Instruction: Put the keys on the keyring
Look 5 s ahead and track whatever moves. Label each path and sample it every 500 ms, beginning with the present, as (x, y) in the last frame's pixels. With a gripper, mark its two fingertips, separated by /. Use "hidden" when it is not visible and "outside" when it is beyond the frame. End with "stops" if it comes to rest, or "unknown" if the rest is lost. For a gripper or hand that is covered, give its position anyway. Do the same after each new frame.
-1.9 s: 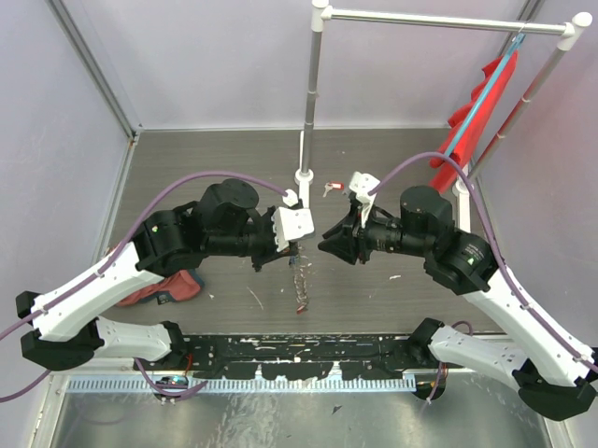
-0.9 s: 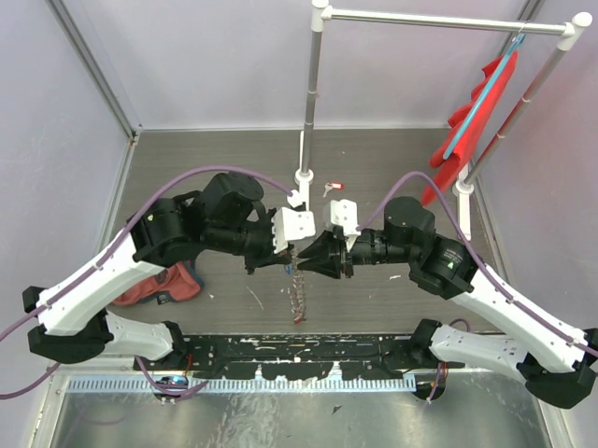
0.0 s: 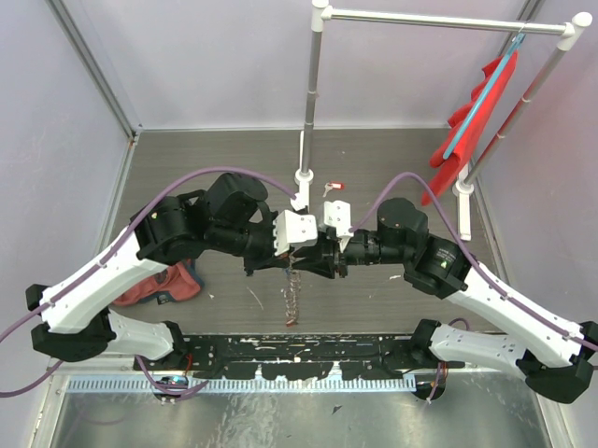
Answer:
large metal keyring with tagged keys: (292, 287) (295, 287) (292, 288) (294, 285) (302, 276) (308, 268) (307, 269) (313, 266) (319, 264) (317, 262) (315, 257)
robot's left gripper: (289, 263)/(289, 263) (289, 263)/(289, 263) (287, 263)/(287, 263) (288, 253)/(289, 262) (291, 234)/(294, 247) (302, 239)/(304, 249) (306, 242)/(307, 250) (307, 244)/(308, 248) (309, 244)/(309, 245) (312, 242)/(313, 244) (296, 231)/(298, 246)
robot's right gripper: (292, 265)/(293, 256) (290, 264)/(290, 257) (289, 262)/(289, 261) (294, 259)/(294, 259) (304, 249)/(304, 249) (310, 240)/(310, 240) (310, 239)/(310, 239) (311, 239)/(311, 238) (313, 235)/(313, 235) (313, 228)/(313, 227) (320, 227)/(320, 226)

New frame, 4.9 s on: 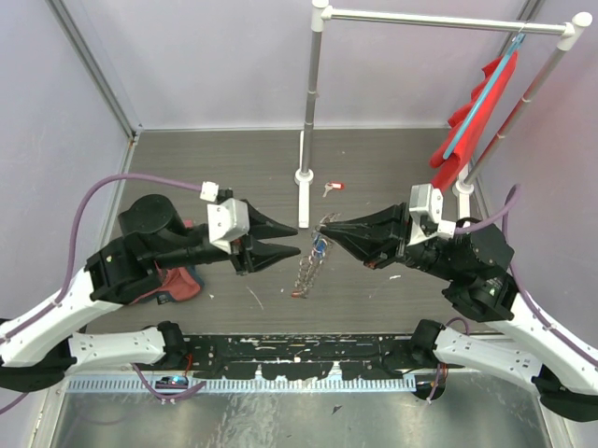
large metal keyring with tagged keys: (315, 255) (316, 264) (319, 270) (318, 271) (318, 272) (310, 274) (295, 277) (288, 278) (289, 277) (294, 279) (301, 284)
robot's left gripper: (299, 234)/(302, 249) (301, 226)/(303, 243) (308, 228)/(310, 243) (317, 236)/(318, 246) (319, 244)/(319, 244) (307, 249)/(307, 249) (296, 257)/(296, 257) stops
robot's right gripper: (321, 225)/(321, 225) (317, 235)/(317, 234) (316, 239)/(316, 238) (317, 238)/(317, 238) (319, 240)/(320, 232) (342, 238)/(347, 218) (307, 261)/(310, 245) (300, 262)/(303, 247) (298, 258)/(301, 246) (297, 256)/(299, 248) (297, 255)/(297, 255)

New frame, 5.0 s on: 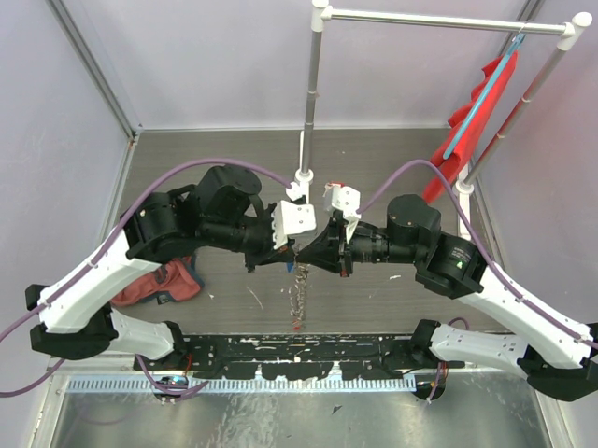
large metal keyring with tagged keys: (300, 285) (316, 274) (317, 269) (318, 264) (318, 260) (315, 264) (313, 267) (317, 263) (318, 256) (319, 257) (316, 268)
robot's left gripper: (294, 257)/(294, 257) (290, 243)/(292, 255) (309, 230)/(312, 245) (312, 233)/(314, 243) (313, 232)/(315, 241) (314, 237)/(314, 238) (314, 237)/(314, 237) (316, 238)/(316, 238) (318, 239)/(318, 239) (316, 235)/(316, 238) (285, 203)/(295, 218)
robot's right gripper: (297, 255)/(297, 255) (312, 248)/(312, 248) (315, 236)/(315, 236) (320, 232)/(320, 232) (321, 232)/(321, 232) (321, 232)/(321, 232) (323, 233)/(323, 233) (324, 232)/(324, 232) (325, 226)/(325, 226) (327, 221)/(327, 221) (336, 229)/(336, 229)

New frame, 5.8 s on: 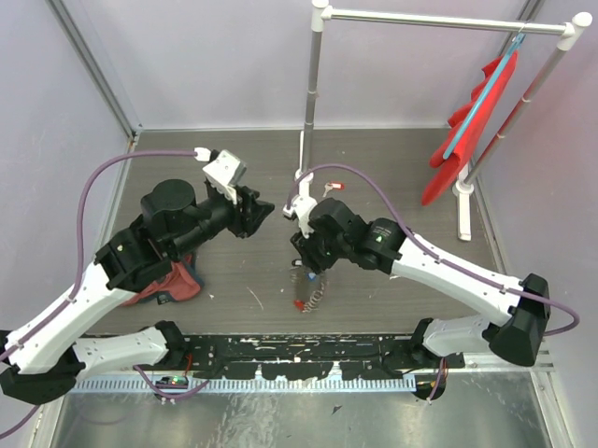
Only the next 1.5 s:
robot's left gripper: (260, 194)/(274, 203) (217, 189)/(245, 196) (186, 210)/(219, 215) (181, 234)/(213, 237)
robot's right gripper: (306, 262)/(314, 251) (351, 219)/(384, 209) (405, 220)/(442, 213) (410, 233)/(447, 230)

